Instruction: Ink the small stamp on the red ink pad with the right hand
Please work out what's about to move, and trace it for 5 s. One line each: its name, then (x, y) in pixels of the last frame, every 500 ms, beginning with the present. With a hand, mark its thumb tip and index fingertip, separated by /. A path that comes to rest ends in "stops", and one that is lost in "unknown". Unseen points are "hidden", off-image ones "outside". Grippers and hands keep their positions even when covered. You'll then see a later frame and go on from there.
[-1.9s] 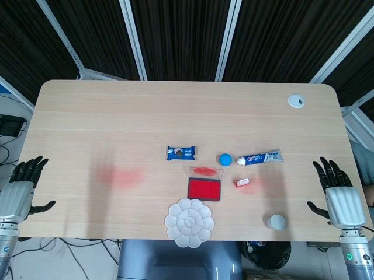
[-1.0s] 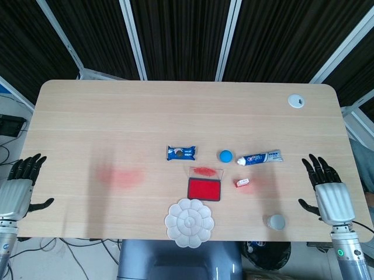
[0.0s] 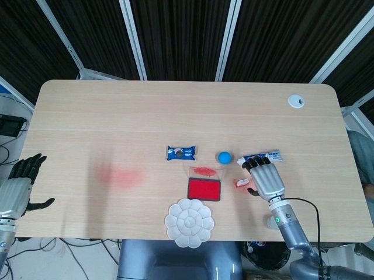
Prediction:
small white and red stamp: (242, 183) (242, 183) (242, 183) (242, 183) (242, 183) (243, 183) (242, 182) (240, 184) (230, 189) (214, 191) (205, 187)
right robot hand: (248, 189)/(243, 166) (243, 189)/(239, 171) (243, 189)/(240, 174) (242, 188)/(240, 176) (241, 186)/(240, 178) (241, 186)/(240, 178) (240, 185)/(239, 178) (238, 186)/(237, 179) (228, 192)/(226, 184) (212, 194)/(210, 186) (203, 191)/(202, 183)

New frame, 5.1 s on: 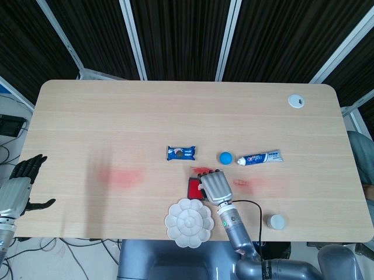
small white and red stamp: (204, 187) (202, 185) (203, 186) (203, 186) (203, 185) (203, 187) (203, 186) (214, 184) (234, 182) (242, 182) (242, 181)
right robot hand: (202, 190)/(200, 183) (200, 189)/(199, 181) (201, 189)/(200, 181) (201, 189)/(200, 181) (201, 188)/(200, 181) (201, 190)/(199, 183) (202, 189)/(200, 182) (212, 187)/(211, 179) (232, 186)/(231, 178) (240, 186)/(240, 178) (241, 185)/(240, 177)

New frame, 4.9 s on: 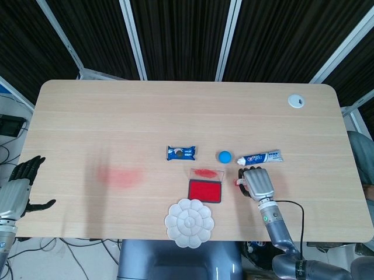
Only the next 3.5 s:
right robot hand: (241, 185)/(240, 177) (240, 185)/(240, 177) (241, 185)/(241, 178) (242, 186)/(242, 178) (243, 186)/(242, 178) (244, 187)/(242, 177) (245, 192)/(241, 163) (256, 189)/(250, 153)

